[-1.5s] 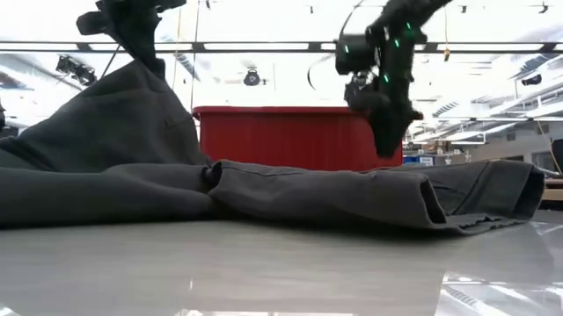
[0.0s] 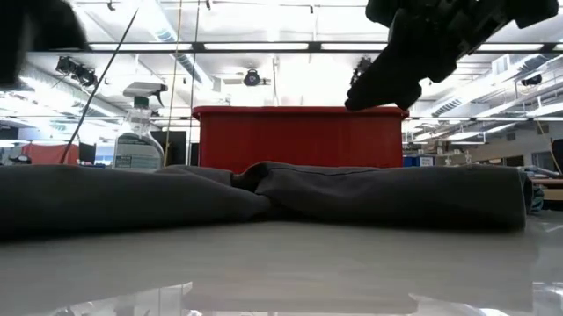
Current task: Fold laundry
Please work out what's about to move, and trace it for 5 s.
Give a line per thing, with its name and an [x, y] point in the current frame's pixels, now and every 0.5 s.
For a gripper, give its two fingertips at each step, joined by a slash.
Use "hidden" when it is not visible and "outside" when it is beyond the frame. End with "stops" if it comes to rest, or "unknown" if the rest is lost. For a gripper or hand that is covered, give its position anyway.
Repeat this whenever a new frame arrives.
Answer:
grey trousers: [251, 198] [243, 183] [236, 169] [229, 154] [255, 176] [281, 197] [308, 219] [295, 189] [281, 158] [281, 159] [281, 185]
robot's left gripper: [22, 94]/outside [43, 251]/[36, 265] [124, 92]/[124, 91] [160, 48]/[162, 35] [172, 58]/[178, 17] [129, 77]/[134, 42] [149, 64]/[155, 26] [119, 197]/[126, 194] outside [103, 169]/[116, 165] [94, 218]/[107, 220]
robot's right gripper: [348, 101]/[346, 110] [376, 99]/[373, 114] [421, 65]/[419, 83] [446, 36]/[442, 62] [543, 61]/[440, 122] [382, 296]/[376, 293] outside [470, 37]/[471, 49] [498, 79]/[498, 88] [417, 76]/[421, 85] [419, 114]/[424, 120]

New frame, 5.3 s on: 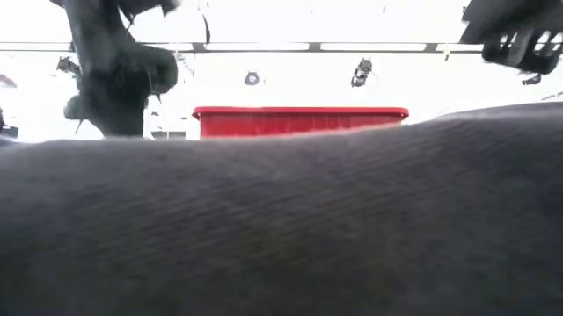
grey trousers: [281, 223] [281, 223] [283, 230] [284, 192] [273, 125] [251, 162] [242, 186] [257, 185] [283, 182] [308, 180] [308, 180]
robot's left gripper: [125, 160]/[134, 154] outside outside outside outside [134, 99]/[134, 99] [140, 163]/[149, 164] [152, 170]/[157, 164] [10, 209]/[1, 205] [86, 127]/[89, 118] [98, 139]/[117, 125]
robot's right gripper: [458, 36]/[457, 53] outside outside outside outside [358, 127]/[358, 127] [346, 161]/[354, 165] [325, 161]/[328, 169] [357, 190]/[365, 196] [285, 64]/[287, 77] [328, 198]/[328, 199]

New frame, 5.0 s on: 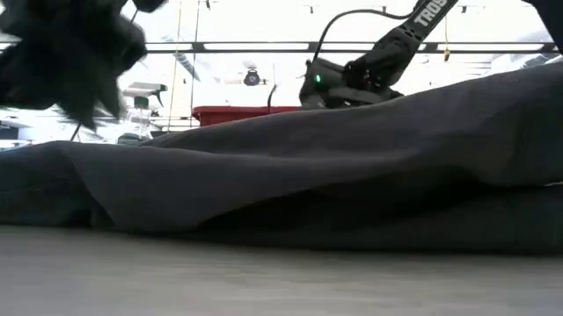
grey trousers: [308, 180] [359, 169] [369, 167] [369, 165] [349, 164] [315, 163] [328, 151] [280, 106] [323, 119] [330, 144] [338, 168]
robot's left gripper: [98, 139]/[117, 125] [145, 175]/[159, 167] [123, 108]/[148, 85] [69, 211]/[126, 197] [129, 222]/[174, 201] [209, 199]/[211, 198] [238, 14]/[238, 12] outside [227, 6]/[227, 0] [239, 172]/[241, 170] [239, 145]/[246, 137]
robot's right gripper: [328, 198]/[328, 199] [430, 119]/[429, 122] [320, 119]/[317, 143] [286, 163]/[300, 192] [273, 181]/[290, 214] [276, 190]/[277, 194] [290, 49]/[290, 50] [307, 8]/[306, 9] [377, 50]/[375, 55] [350, 192]/[352, 195] [342, 148]/[348, 159]

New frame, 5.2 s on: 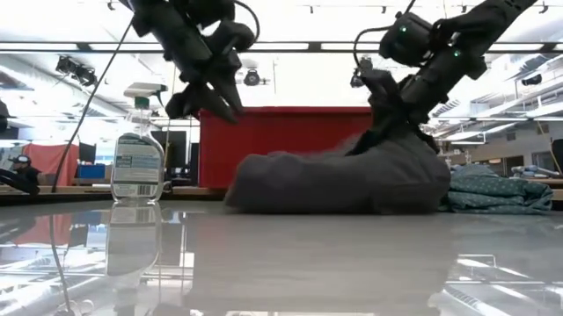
grey trousers: [341, 178] [333, 183] [304, 184] [247, 185] [191, 187] [169, 187] stops
green dotted garment: [475, 192] [479, 191] [479, 191] [479, 191] [479, 191] [476, 192] [472, 193] [456, 194] [432, 193] [428, 194] [416, 195]
robot's left gripper: [235, 122]/[243, 114] [279, 118]/[285, 110] [233, 202]/[238, 200] [183, 163]/[187, 162] [140, 102]/[144, 100] [167, 95]/[171, 92] [187, 109]/[192, 106] [203, 99]/[207, 95] [315, 124]/[325, 94] [366, 175]/[381, 149] [379, 213]/[394, 190]
robot's right gripper: [361, 153]/[368, 161] [364, 166]/[373, 176] [387, 146]/[396, 155] [324, 167]/[330, 175] [251, 184]/[255, 190] [401, 155]/[400, 156] [470, 210]/[468, 209] [387, 145]/[401, 164] [410, 104]/[449, 124] [484, 174]/[530, 184] [455, 205]/[494, 230]

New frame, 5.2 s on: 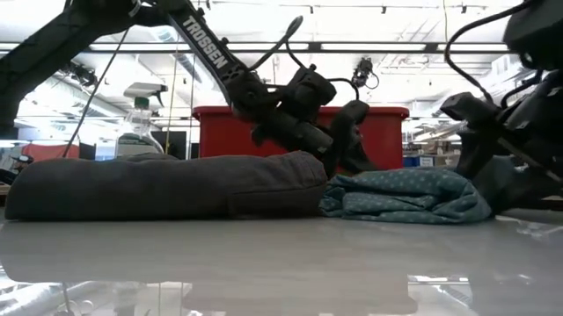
grey trousers: [169, 187] [169, 187] [169, 187] [169, 187] [169, 187] [168, 187] [165, 188] [160, 188] [147, 188] [139, 188] [110, 187]
green dotted garment: [408, 195] [399, 169] [390, 142] [277, 91] [199, 117] [177, 112] [176, 137] [169, 133] [141, 128] [131, 127] [104, 129]
robot's left gripper: [385, 210]/[392, 199] [402, 184]/[403, 183] [398, 113]/[398, 112] [277, 81]/[277, 81] [208, 106]/[208, 106] [177, 83]/[178, 82] [169, 113]/[177, 106] [195, 113]/[204, 106] [126, 153]/[135, 150] [216, 53]/[220, 46] [205, 187]/[206, 186]
robot's right gripper: [449, 208]/[481, 229] [413, 201]/[415, 203] [380, 144]/[382, 146] [292, 69]/[293, 72] [219, 86]/[220, 90] [245, 98]/[246, 101] [284, 93]/[293, 115] [237, 104]/[245, 121] [223, 91]/[228, 109] [276, 105]/[282, 116] [299, 89]/[305, 101]

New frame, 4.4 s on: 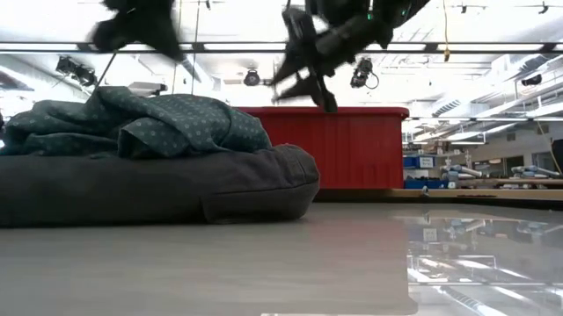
grey trousers: [145, 188] [116, 187] [90, 186] [77, 183] [64, 179] stops
green dotted garment: [136, 126] [109, 128] [86, 130] [79, 133] [72, 136] stops
blue cloth: hidden hidden hidden hidden hidden hidden hidden hidden hidden [352, 39] [422, 68]
robot's left gripper: [180, 65]/[186, 60] [214, 173]/[216, 172] [88, 204]/[89, 204] [130, 90]/[133, 84] [231, 62]/[240, 53] [256, 114]/[263, 107] [266, 127]/[273, 120] [265, 129]/[272, 122] [265, 116]/[272, 109] [288, 82]/[294, 74] [331, 15]/outside
robot's right gripper: [267, 88]/[273, 100] [294, 96]/[300, 108] [319, 67]/[324, 79] [333, 51]/[337, 60] [323, 104]/[330, 108] [334, 131]/[340, 136] [344, 141]/[352, 141] [368, 181]/[373, 175] [361, 124]/[362, 123] [359, 10]/[359, 11] [425, 21]/[423, 23]

